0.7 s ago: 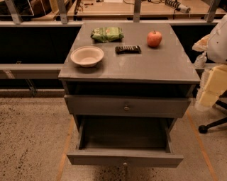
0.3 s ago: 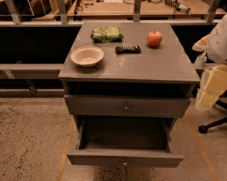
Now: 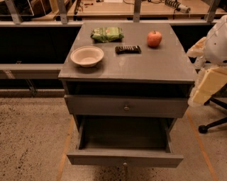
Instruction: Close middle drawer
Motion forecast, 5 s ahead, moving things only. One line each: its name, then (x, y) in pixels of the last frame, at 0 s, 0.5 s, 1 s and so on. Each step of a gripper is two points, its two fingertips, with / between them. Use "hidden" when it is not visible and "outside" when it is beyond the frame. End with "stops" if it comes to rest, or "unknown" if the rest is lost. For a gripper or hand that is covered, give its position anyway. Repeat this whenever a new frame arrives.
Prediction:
robot gripper: (187, 53)/(189, 55) (171, 99)/(171, 104) (162, 127)/(161, 131) (157, 139)/(157, 143) (155, 145)/(154, 149) (152, 152)/(151, 156) (150, 153)/(149, 157) (148, 156)/(147, 160) (148, 160)/(146, 164) (147, 162)/(145, 166) (146, 160)/(144, 163)

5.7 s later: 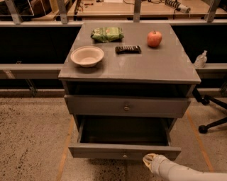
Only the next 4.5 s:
gray wooden drawer with knob: (125, 136) (125, 134) (125, 132) (124, 129) (124, 127) (124, 125) (124, 122) (124, 120) stops
robot gripper: (145, 156)/(143, 159) (145, 153)/(143, 156) (144, 149)/(142, 152) (143, 145)/(141, 149) (143, 142)/(140, 145) (142, 139)/(140, 142) (143, 136)/(140, 140) (142, 133)/(139, 136) (141, 132)/(139, 135) (140, 132)/(138, 135)

